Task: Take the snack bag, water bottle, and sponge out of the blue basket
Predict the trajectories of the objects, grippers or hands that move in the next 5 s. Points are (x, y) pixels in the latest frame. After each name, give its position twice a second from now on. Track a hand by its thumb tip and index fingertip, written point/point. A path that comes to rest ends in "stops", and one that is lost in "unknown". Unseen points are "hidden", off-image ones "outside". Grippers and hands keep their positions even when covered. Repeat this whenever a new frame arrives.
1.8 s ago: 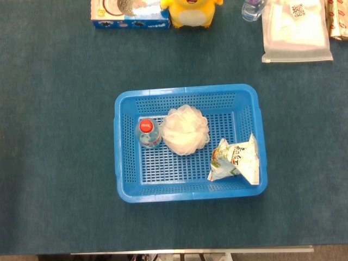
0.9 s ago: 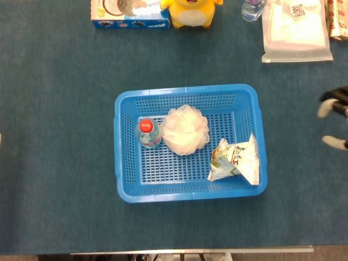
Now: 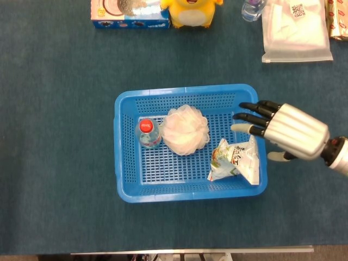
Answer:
white snack bag: (235, 159) (231, 163) (229, 153) (229, 142) (230, 130) (238, 124) (290, 129) (334, 164) (335, 197) (328, 206) (328, 206)
left robot hand: outside outside outside outside outside outside (5, 134)/(3, 123) (17, 130)/(15, 120) (48, 125)/(49, 109) (83, 129)/(89, 103) (102, 138)/(115, 105)
right robot hand: (269, 156)/(232, 128) (253, 162)/(216, 136) (248, 158)/(229, 139) (243, 153)/(240, 138) (239, 145)/(247, 135) (247, 141)/(259, 133) (294, 144)/(305, 134) (336, 151)/(338, 138) (333, 107)/(346, 89) (325, 65)/(347, 46) (330, 55)/(347, 39)

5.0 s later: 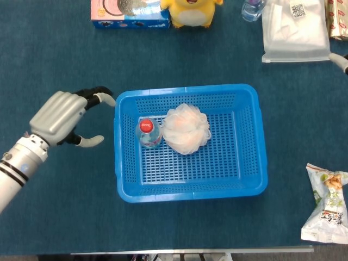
clear bottle with red cap: (148, 133) (148, 133) (148, 133) (148, 133) (148, 134) (148, 135) (148, 136) (147, 136) (150, 138) (154, 134) (151, 121)
left robot hand: (102, 138)/(115, 105) (111, 140)/(126, 105) (125, 142)/(143, 108) (139, 143)/(158, 113) (140, 143)/(156, 118) (140, 142)/(153, 122) (144, 143)/(155, 125) (144, 141)/(152, 126) (146, 143)/(150, 128) (151, 140)/(156, 124) (149, 129)/(155, 113)
right robot hand: (330, 55)/(347, 39) (331, 56)/(347, 40) (332, 57)/(347, 41) (335, 58)/(347, 42) (338, 59)/(347, 43) (338, 60)/(347, 44) (341, 61)/(347, 45) (342, 62)/(347, 45) (343, 62)/(347, 46) (344, 61)/(347, 45) (346, 60)/(347, 43)

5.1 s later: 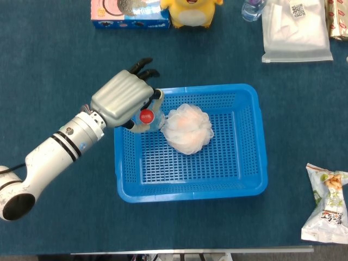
clear bottle with red cap: (151, 118) (138, 103) (125, 86) (90, 84) (56, 89) (45, 91) stops
left robot hand: (148, 127)/(154, 111) (139, 113)/(145, 96) (127, 97)/(133, 79) (97, 89)/(99, 76) (61, 91)/(61, 79) (72, 93)/(81, 49) (113, 109)/(125, 68) (133, 134)/(149, 96) (147, 149)/(167, 113) (159, 153)/(181, 119) (166, 153)/(188, 120)
right robot hand: (347, 59)/(347, 43) (345, 60)/(347, 44) (344, 62)/(347, 46) (346, 64)/(347, 48) (345, 67)/(347, 50) (343, 67)/(347, 51) (340, 60)/(347, 44) (335, 55)/(347, 39) (339, 54)/(347, 38) outside outside

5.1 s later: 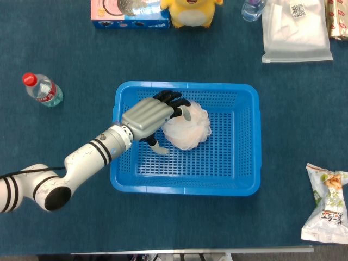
pale pink mesh bath sponge: (185, 125) (188, 126) (188, 127) (185, 133) (178, 140) (173, 140) (173, 133) (167, 111) (139, 83) (115, 63) (92, 41)
left robot hand: (167, 152)/(189, 120) (176, 152)/(196, 120) (185, 153)/(207, 122) (182, 153)/(202, 125) (182, 152)/(192, 132) (183, 142)/(183, 133) (183, 132)/(177, 127) (176, 111)/(171, 105) (144, 79)/(140, 72) (111, 62)/(112, 54) (109, 61)/(106, 61)

